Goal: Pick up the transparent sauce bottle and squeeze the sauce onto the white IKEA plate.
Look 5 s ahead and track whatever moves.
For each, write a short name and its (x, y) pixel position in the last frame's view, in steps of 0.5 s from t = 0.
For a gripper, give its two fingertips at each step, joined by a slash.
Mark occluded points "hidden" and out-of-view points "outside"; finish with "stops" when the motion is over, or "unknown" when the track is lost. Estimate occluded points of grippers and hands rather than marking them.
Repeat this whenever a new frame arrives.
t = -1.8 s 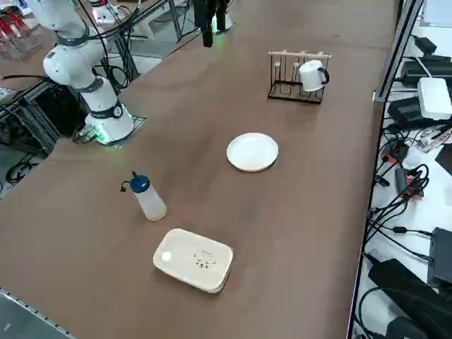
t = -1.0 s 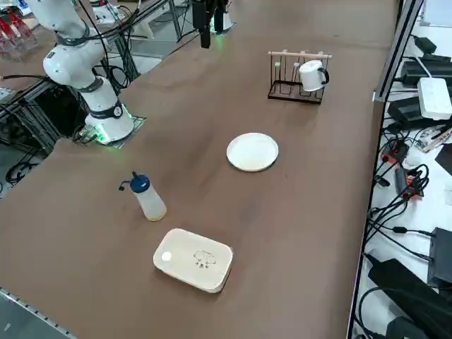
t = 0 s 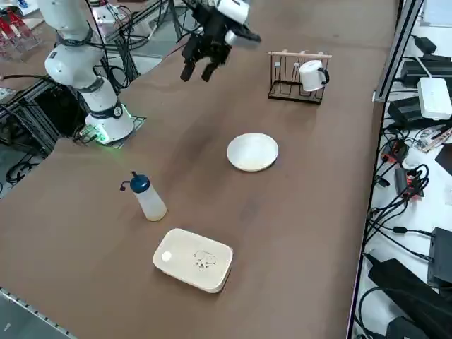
transparent sauce bottle with blue cap: (148, 198) (148, 198) (148, 198) (148, 198) (148, 198) (148, 198) (147, 200) (159, 192) (182, 174) (206, 156) (227, 145)
gripper: (184, 80)/(205, 81) (182, 97)/(204, 112) (169, 116)/(191, 139) (159, 143)/(177, 166) (149, 164)/(163, 185) (144, 181)/(157, 200) (138, 191)/(150, 209) (138, 196)/(145, 208) (157, 192)/(164, 200) (196, 155)/(206, 163) (218, 145)/(229, 153)

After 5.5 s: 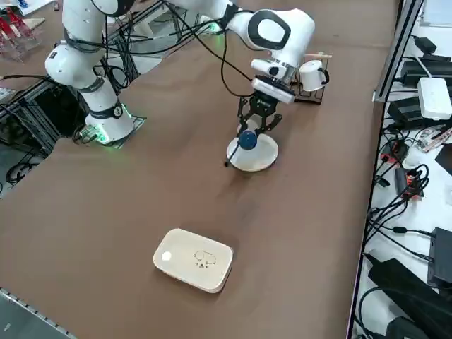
transparent sauce bottle with blue cap: (248, 134) (260, 111) (265, 101) (263, 103) (261, 106) (261, 111) (261, 117) (260, 124) (255, 130) (249, 133) (247, 133)
gripper: (241, 138)/(251, 142) (258, 113)/(267, 116) (260, 100)/(269, 102) (260, 97)/(268, 99) (255, 106)/(263, 108) (255, 108)/(263, 110) (257, 113)/(265, 115) (258, 119)/(267, 121) (250, 121)/(259, 123) (242, 120)/(252, 122) (239, 120)/(248, 122)

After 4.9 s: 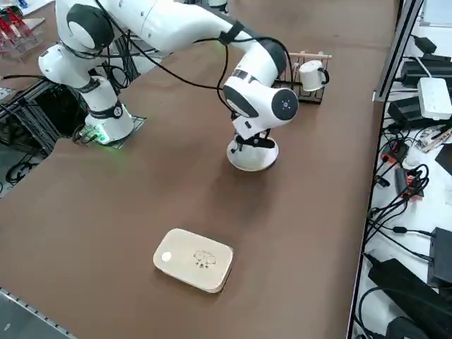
transparent sauce bottle with blue cap: (246, 134) (249, 129) (253, 124) (256, 122) (259, 122) (260, 119) (259, 112) (258, 104) (249, 104) (230, 112) (206, 131)
gripper: (239, 121)/(248, 122) (239, 116)/(248, 118) (245, 110)/(253, 112) (252, 110)/(261, 111) (253, 114)/(262, 116) (255, 117)/(263, 118) (252, 114)/(261, 116) (253, 111)/(262, 113) (251, 100)/(261, 103) (230, 105)/(240, 110) (194, 132)/(202, 140)

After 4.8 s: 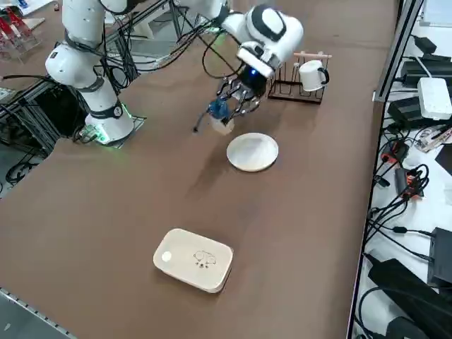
transparent sauce bottle with blue cap: (221, 117) (190, 146) (159, 175) (141, 193) (137, 200) stops
gripper: (214, 116)/(223, 122) (177, 152)/(183, 160) (146, 182)/(152, 189) (132, 192)/(137, 199) (128, 199)/(133, 207) (129, 197)/(137, 208) (136, 189)/(150, 206) (142, 182)/(158, 199) (179, 159)/(196, 175) (211, 146)/(233, 161) (224, 136)/(248, 146)

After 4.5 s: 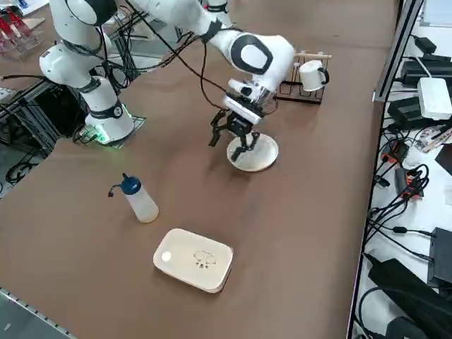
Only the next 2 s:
gripper: (211, 146)/(233, 161) (224, 136)/(248, 146) (225, 120)/(250, 124) (222, 97)/(246, 88) (223, 68)/(243, 51)

